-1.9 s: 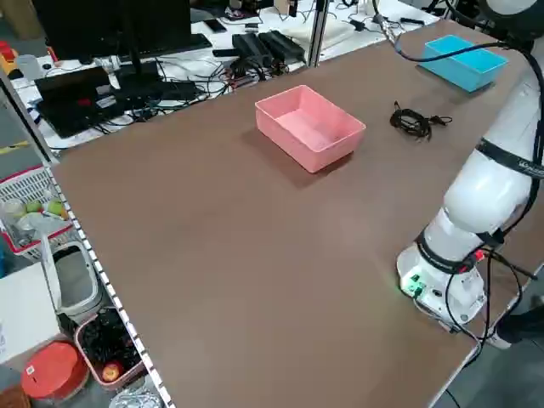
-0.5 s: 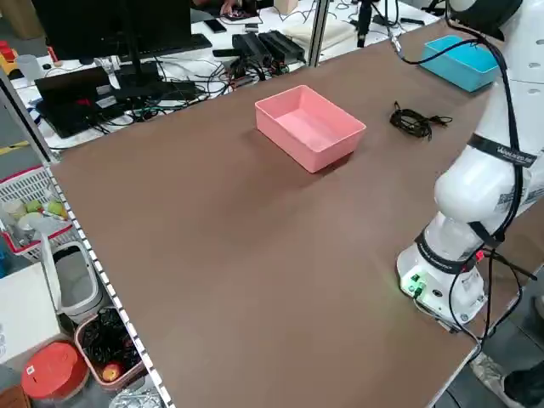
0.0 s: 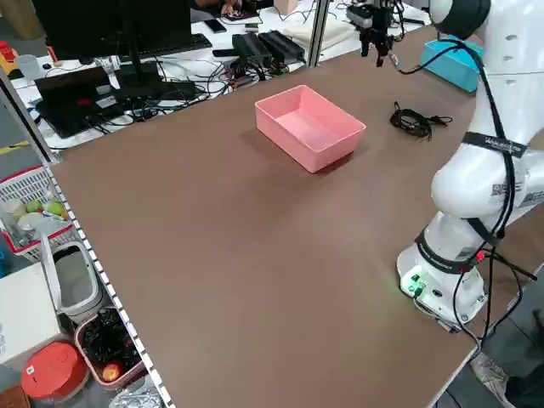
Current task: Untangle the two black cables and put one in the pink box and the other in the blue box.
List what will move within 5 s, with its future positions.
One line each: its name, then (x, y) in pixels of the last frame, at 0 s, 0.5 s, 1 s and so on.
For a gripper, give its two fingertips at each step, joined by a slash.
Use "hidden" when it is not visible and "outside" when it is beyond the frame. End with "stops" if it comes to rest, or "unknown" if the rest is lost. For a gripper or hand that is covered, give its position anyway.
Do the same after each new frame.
black cable bundle: (417, 122) (417, 122) (417, 122) (417, 122) (416, 123) (415, 113) (416, 96) (425, 84) (433, 72) (439, 64) (440, 62)
black robot gripper: (365, 56)/(379, 66) (380, 75)/(400, 83) (385, 91)/(406, 98) (387, 105)/(407, 111) (392, 113)/(402, 116) (395, 102)/(400, 104) (397, 82)/(402, 84) (405, 71)/(411, 72) (414, 59)/(419, 61) (420, 51)/(425, 53) (421, 50)/(426, 52)

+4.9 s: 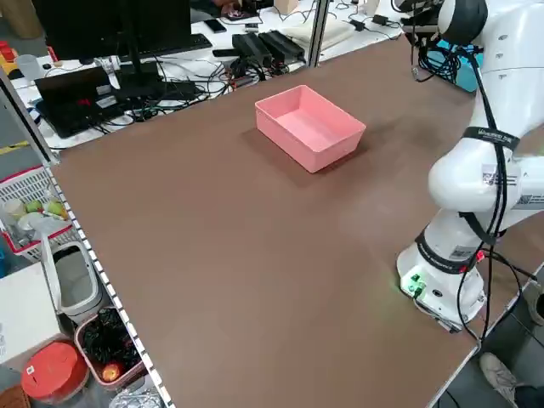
black cable bundle: (440, 62) (439, 62) (434, 65) (410, 82) (380, 92) (349, 101) (317, 110) (309, 123) (303, 130) stops
black robot gripper: (422, 50)/(427, 52) (420, 50)/(425, 51) (414, 52)/(420, 54) (391, 66)/(396, 68) (363, 75)/(368, 77) (333, 83)/(338, 85) (303, 91)/(308, 94) (301, 74)/(311, 81) (301, 56)/(314, 64) (307, 35)/(318, 42) (311, 19)/(320, 25)

